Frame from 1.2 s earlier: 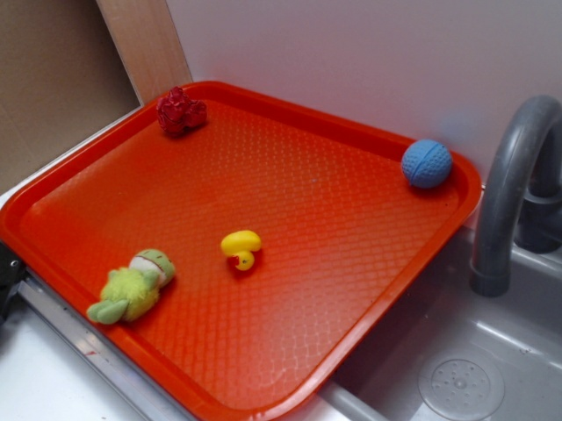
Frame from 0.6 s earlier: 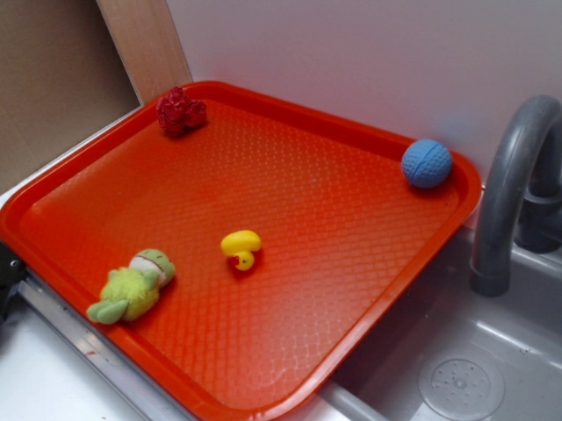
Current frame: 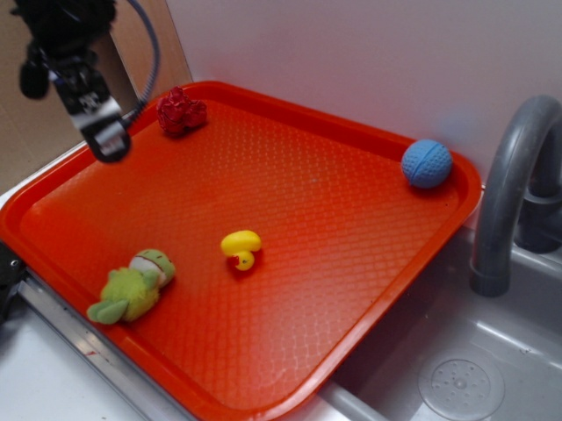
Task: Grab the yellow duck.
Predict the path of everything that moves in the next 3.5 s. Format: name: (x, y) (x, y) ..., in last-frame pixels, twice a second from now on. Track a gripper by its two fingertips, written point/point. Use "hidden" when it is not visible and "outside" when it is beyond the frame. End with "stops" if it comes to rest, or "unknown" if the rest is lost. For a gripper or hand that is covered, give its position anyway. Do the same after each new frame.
yellow rubber duck: (241, 248) (241, 248) (241, 248) (243, 249) (249, 252) (262, 249) (264, 248) hidden
robot's right gripper: (68, 90)/(89, 123) (148, 144)/(153, 187) (194, 179)/(198, 223) (193, 203)/(195, 253) (199, 222)/(201, 256) (221, 213)/(226, 258) (235, 213)/(238, 258) (241, 219)/(243, 251)

